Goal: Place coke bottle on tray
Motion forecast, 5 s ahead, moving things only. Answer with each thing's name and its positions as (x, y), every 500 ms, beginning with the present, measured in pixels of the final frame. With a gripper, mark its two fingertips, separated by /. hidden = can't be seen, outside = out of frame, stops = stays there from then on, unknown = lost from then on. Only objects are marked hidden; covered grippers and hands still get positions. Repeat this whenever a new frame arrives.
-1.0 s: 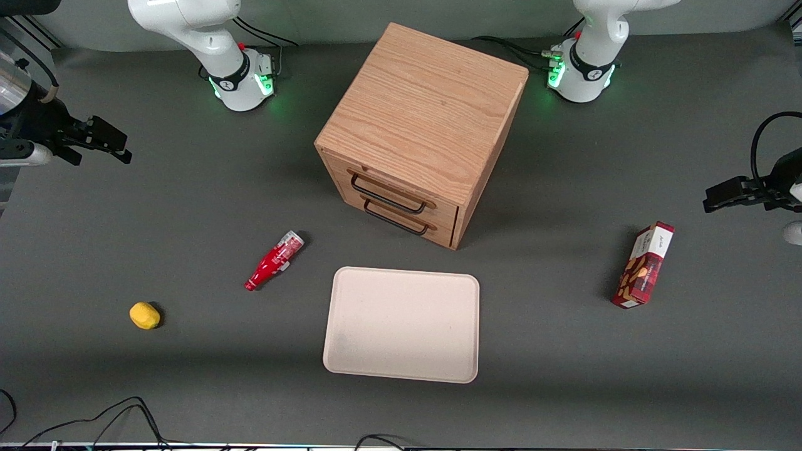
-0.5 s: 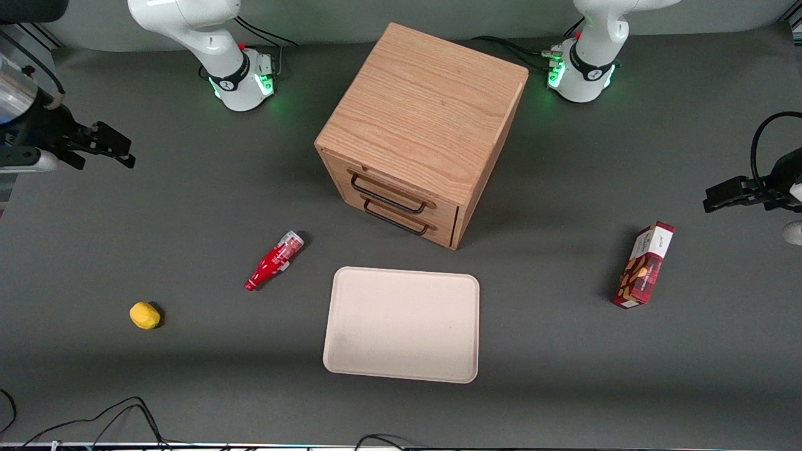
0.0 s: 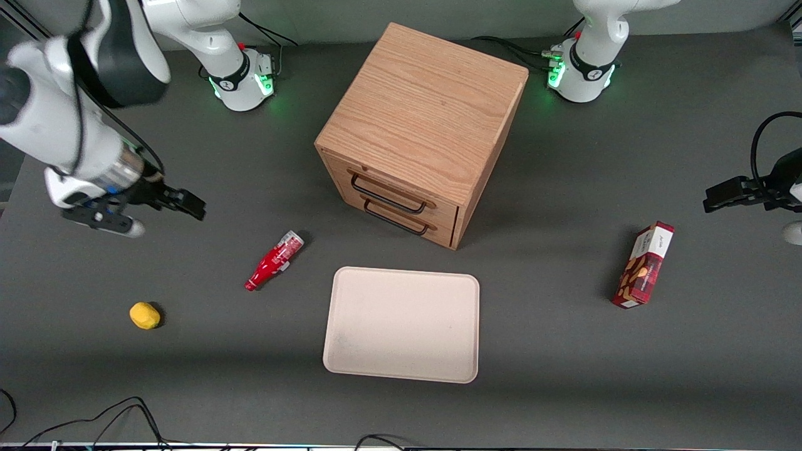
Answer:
red coke bottle: (276, 261) (276, 261) (276, 261) (274, 260) (267, 264) (242, 274) (252, 294) (320, 331) (338, 333) (347, 335) (348, 336)
gripper: (162, 206)/(200, 215) (231, 232)/(259, 248) (255, 247)/(279, 264) (262, 252)/(283, 267) (265, 260)/(278, 270) (226, 268)/(246, 277) (242, 293)/(267, 295) (311, 332)/(333, 329) (334, 335)/(354, 333) (332, 336)/(361, 334) (304, 338)/(340, 337)

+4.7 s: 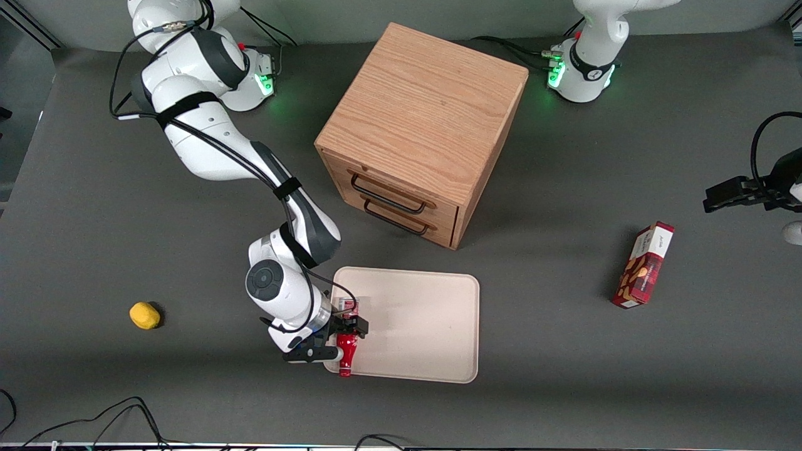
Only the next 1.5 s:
gripper: (329, 337)/(362, 335) (259, 328)/(297, 328) (193, 260)/(233, 262) (136, 192)/(176, 195)

